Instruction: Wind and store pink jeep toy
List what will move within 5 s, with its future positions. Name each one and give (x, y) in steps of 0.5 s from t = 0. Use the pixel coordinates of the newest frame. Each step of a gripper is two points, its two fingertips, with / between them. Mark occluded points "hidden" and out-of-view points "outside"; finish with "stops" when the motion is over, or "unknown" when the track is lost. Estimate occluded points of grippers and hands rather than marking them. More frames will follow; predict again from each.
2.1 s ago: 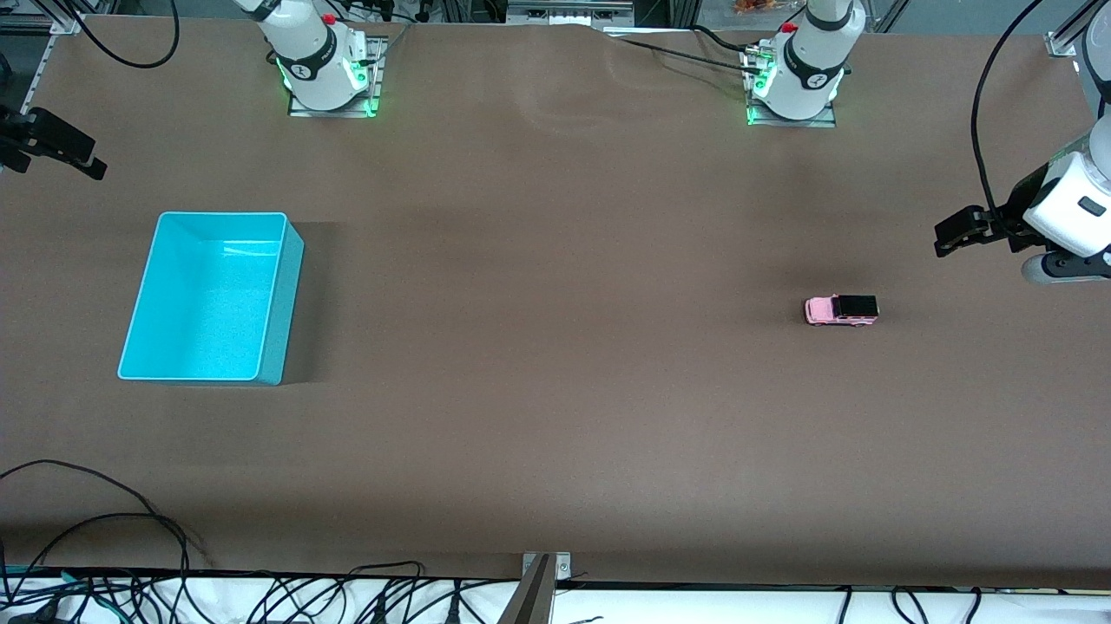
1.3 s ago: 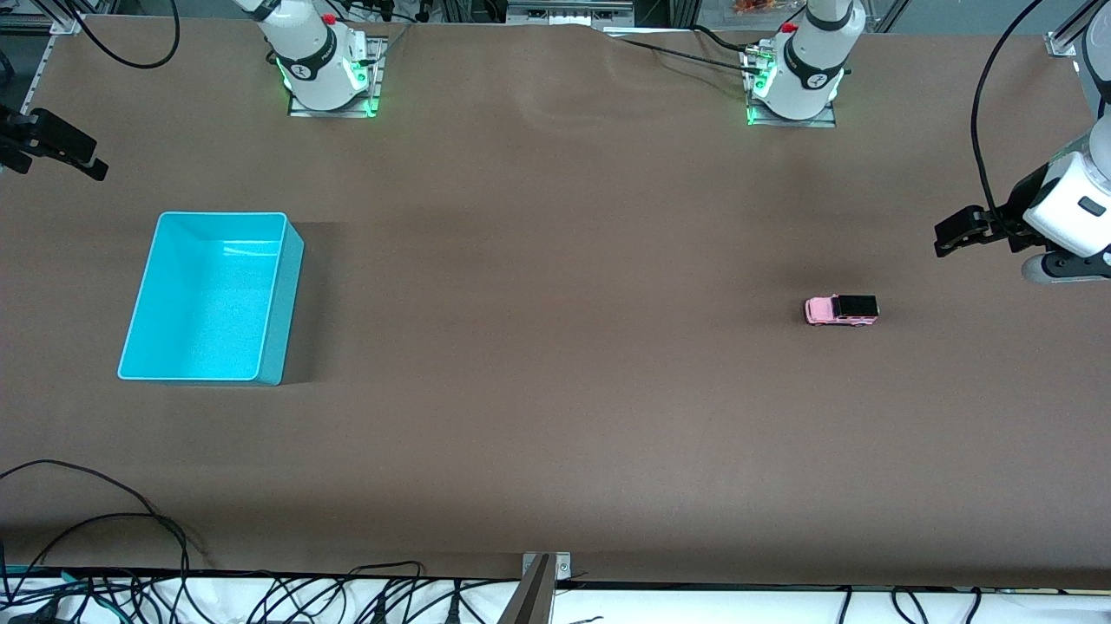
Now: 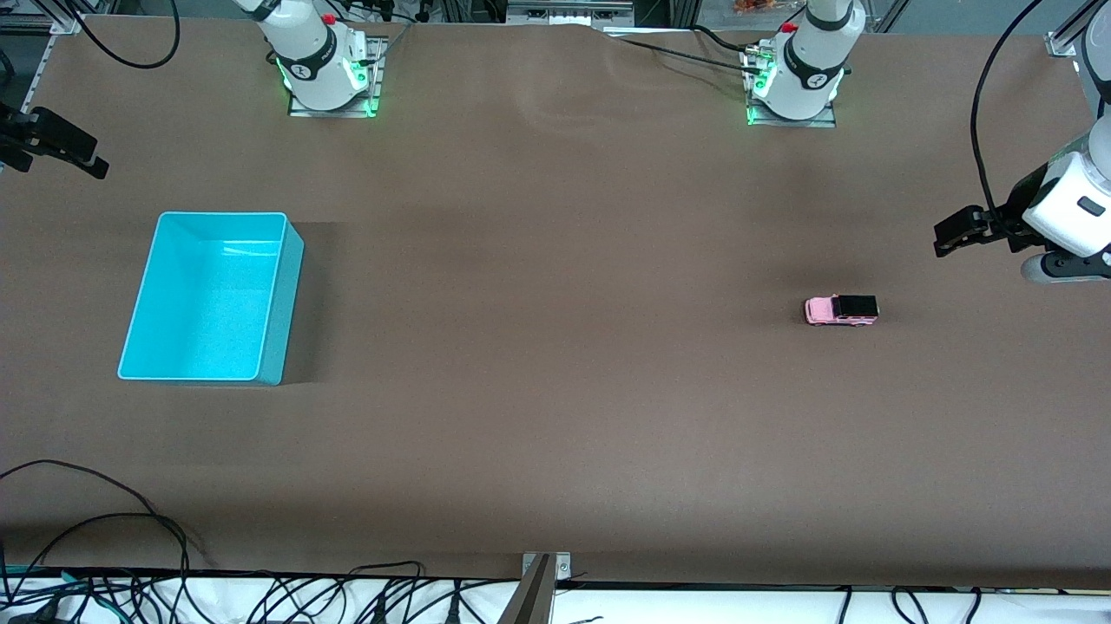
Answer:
robot's left gripper: (940, 246)/(1008, 241) (940, 246)/(1008, 241) (940, 246)/(1008, 241) (939, 246)/(1007, 242) (935, 247)/(1003, 243) (927, 246)/(993, 243) stops
robot's right gripper: (31, 166)/(102, 172) (31, 166)/(102, 172) (31, 165)/(102, 172) (30, 160)/(97, 168) (41, 165)/(107, 172) (17, 167)/(74, 174) (7, 168)/(64, 175) (19, 170)/(86, 176) (24, 171)/(92, 176) (36, 174)/(105, 179) (37, 174)/(105, 179)

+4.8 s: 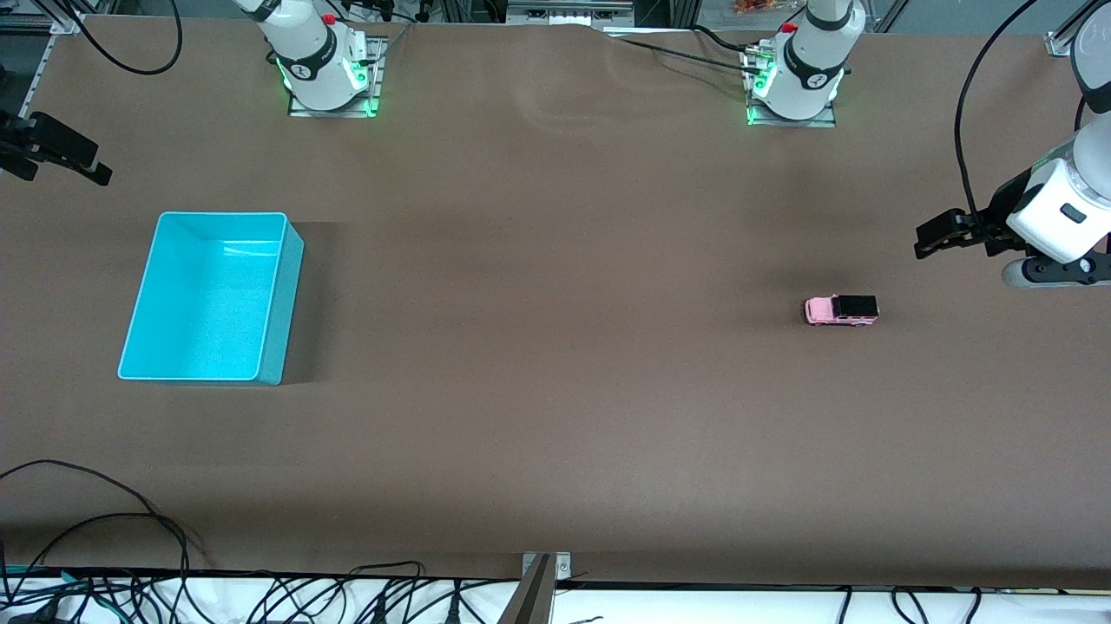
pink toy jeep with black roof: (842, 310) (842, 310) (842, 310) (842, 310) (842, 310) (842, 310) (842, 310) (842, 311) (828, 313) (782, 309) (778, 310)
robot's left gripper: (920, 248)/(985, 245) (924, 249)/(989, 246) (913, 276)/(963, 246) (890, 314)/(910, 263) (869, 327)/(867, 279) (868, 323)/(860, 279) (858, 324)/(851, 281) (851, 324)/(845, 291) (839, 325)/(835, 301) (787, 320)/(784, 297) (782, 319)/(780, 296)

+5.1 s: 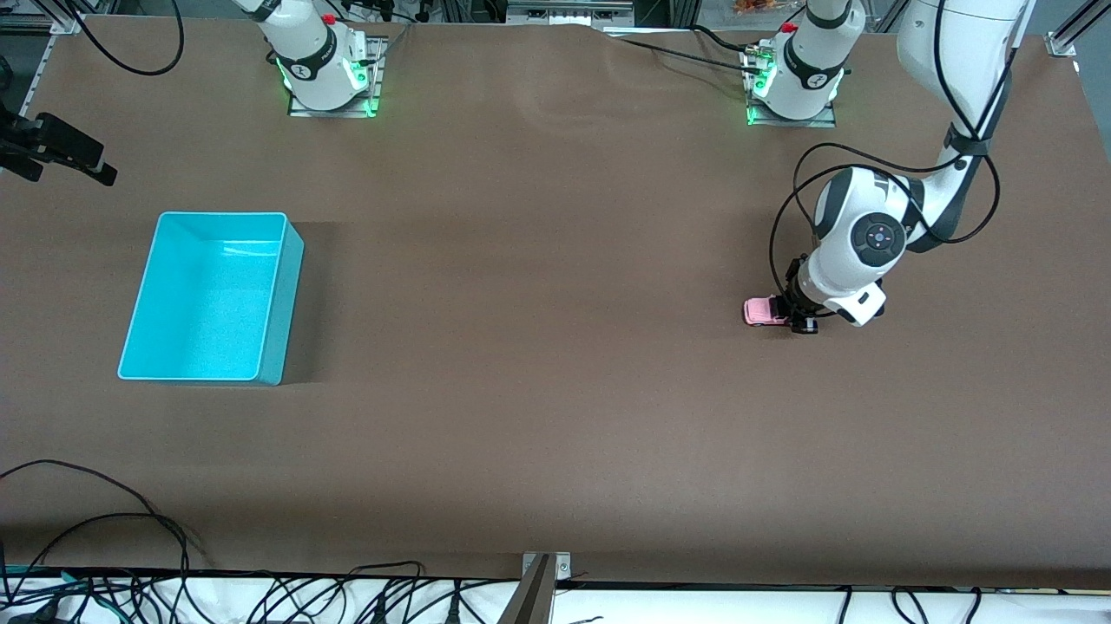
pink toy jeep with black roof: (779, 310) (804, 312) (847, 313) (863, 314) (836, 313) (778, 310) (691, 306) (581, 299) (471, 291) (376, 284) (333, 280)
robot's left gripper: (787, 319)/(784, 296) (812, 322)/(808, 299) (855, 324)/(853, 301) (876, 325)/(874, 301) (897, 326)/(894, 282) (924, 320)/(928, 270) (950, 337)/(985, 297) (960, 323)/(1019, 309) (969, 298)/(1037, 295) (964, 290)/(1032, 290) (956, 289)/(1024, 289)

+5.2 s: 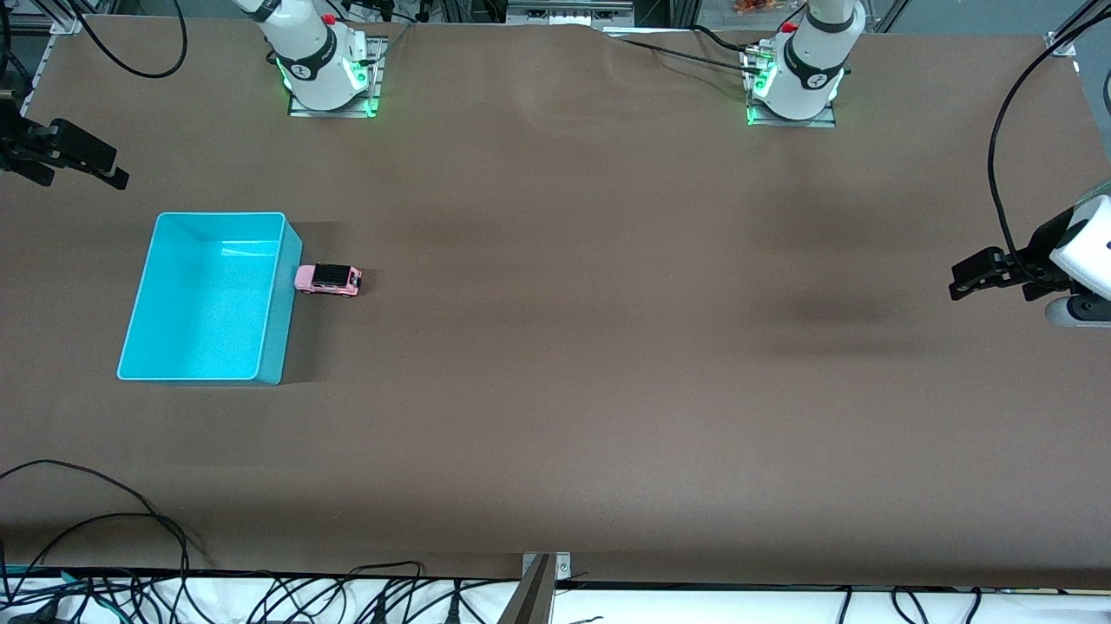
robot's right gripper: (54, 180)/(122, 182) (54, 180)/(122, 182) (57, 183)/(125, 185) (92, 200)/(159, 199) (94, 210)/(158, 216) (136, 227)/(197, 231) (208, 248)/(261, 255) (241, 243)/(291, 249) (266, 236)/(312, 245) (304, 238)/(342, 257) (314, 248)/(337, 281)

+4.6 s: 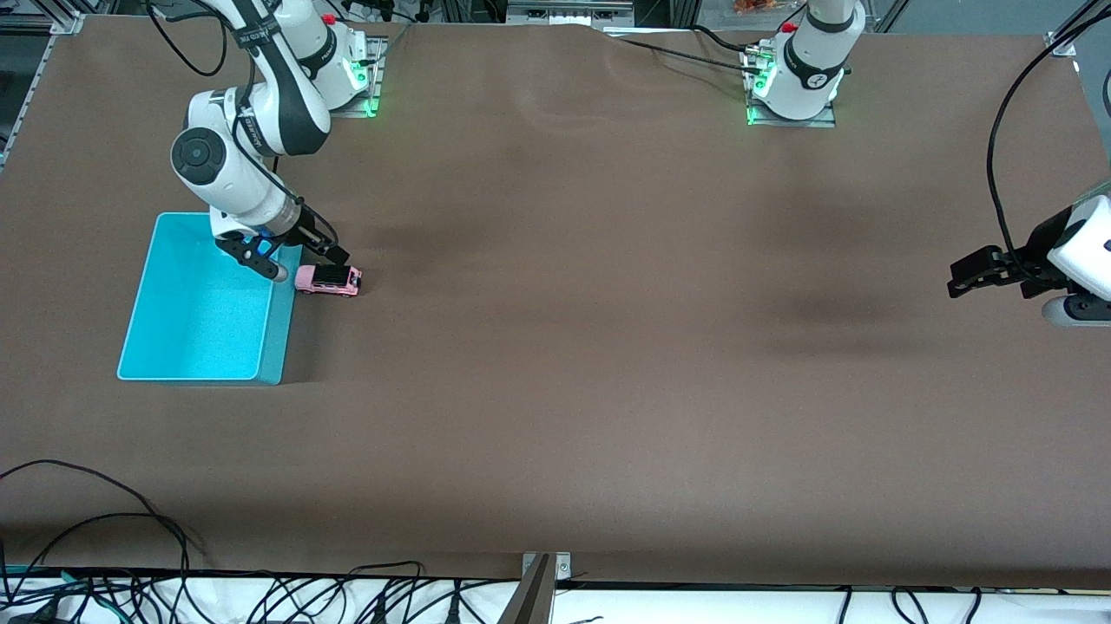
pink toy jeep with black roof: (328, 279) (328, 279) (328, 279) (328, 279) (326, 285) (322, 295) (304, 314) (253, 313) (197, 289) (199, 269) (211, 263)
robot's right gripper: (306, 239)/(341, 262) (318, 251)/(337, 286) (327, 259)/(336, 297) (327, 258)/(336, 296) (331, 268)/(337, 295) (329, 283)/(332, 305) (310, 302)/(317, 325) (255, 297)/(272, 317) (177, 273)/(200, 286) (200, 253)/(223, 264) (197, 249)/(219, 260)

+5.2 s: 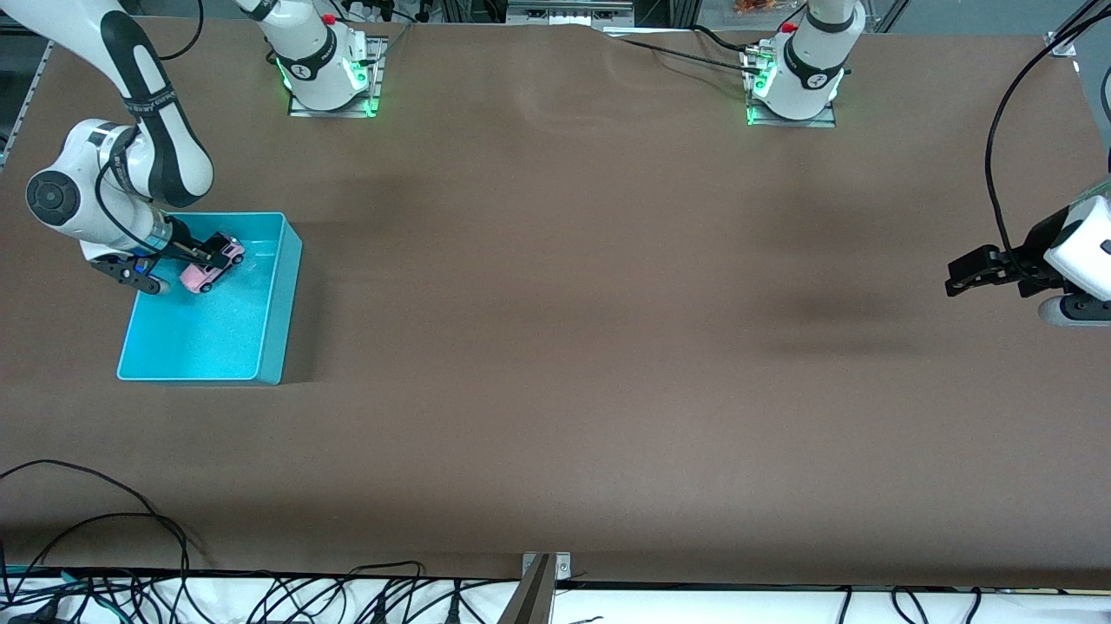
robot's right gripper: (193, 247)/(223, 262) (179, 245)/(221, 264) (146, 251)/(192, 274) (108, 235)/(162, 258) (90, 214)/(145, 234) (61, 208)/(123, 216) (64, 210)/(127, 217) (69, 213)/(131, 219) (59, 213)/(121, 221) stops

